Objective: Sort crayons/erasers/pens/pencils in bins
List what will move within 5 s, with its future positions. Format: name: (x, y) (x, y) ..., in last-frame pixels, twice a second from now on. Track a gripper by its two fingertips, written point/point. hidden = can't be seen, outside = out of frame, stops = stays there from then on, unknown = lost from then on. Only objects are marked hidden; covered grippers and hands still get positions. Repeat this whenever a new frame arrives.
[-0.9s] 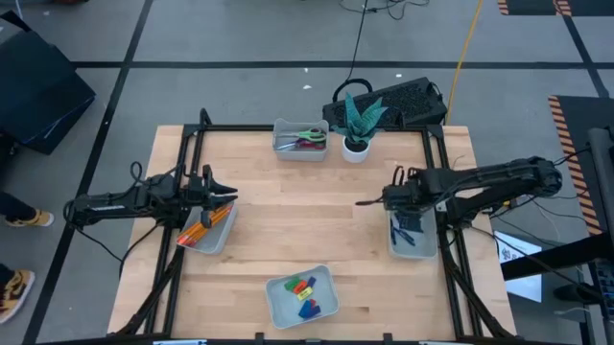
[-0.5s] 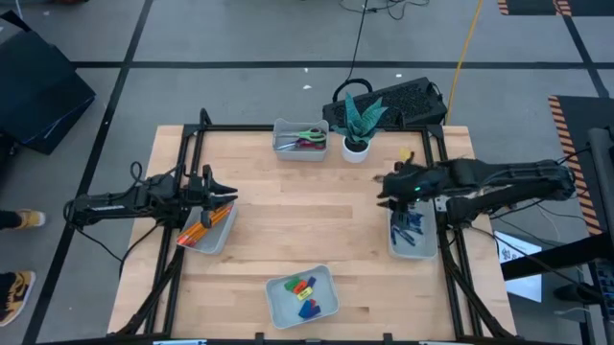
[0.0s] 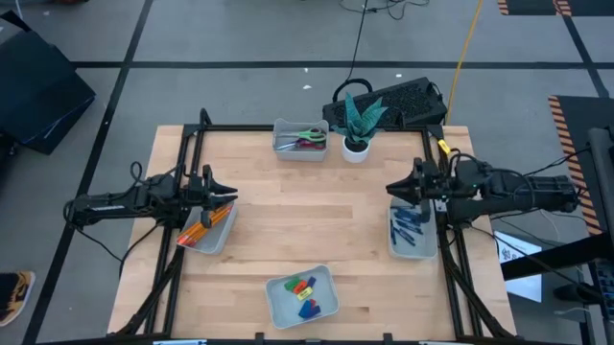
robot's right gripper: (386, 189)/(386, 186) (400, 192)/(399, 189) (396, 199)/(396, 196) (383, 209)/(383, 206) stops

